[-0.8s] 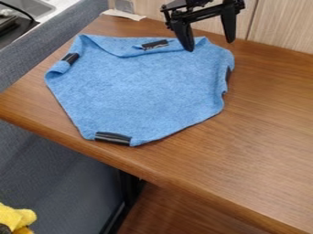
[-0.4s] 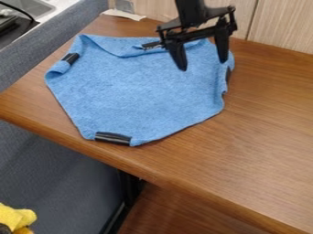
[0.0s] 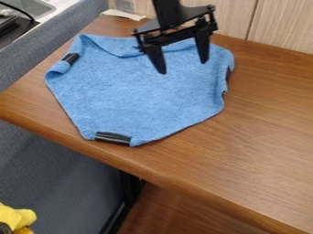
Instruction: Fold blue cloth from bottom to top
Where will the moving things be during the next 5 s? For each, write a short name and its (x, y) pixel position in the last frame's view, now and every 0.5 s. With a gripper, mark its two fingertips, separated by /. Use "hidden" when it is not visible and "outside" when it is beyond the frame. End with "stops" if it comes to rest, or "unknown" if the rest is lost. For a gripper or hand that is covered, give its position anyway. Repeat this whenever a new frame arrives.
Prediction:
blue cloth: (139, 85) (139, 85) (139, 85) (139, 85) (141, 84) (141, 83) (143, 83) (156, 78) (164, 74) stops
black robot gripper: (163, 74)/(204, 63) (124, 103)/(164, 88) (107, 132)/(148, 116) (96, 150)/(137, 134) (112, 145)/(133, 136) (123, 141)/(133, 137) (120, 138)/(130, 134) (154, 97)/(163, 92) (182, 77)/(191, 72) (179, 86)/(199, 76) (176, 95)/(206, 80)

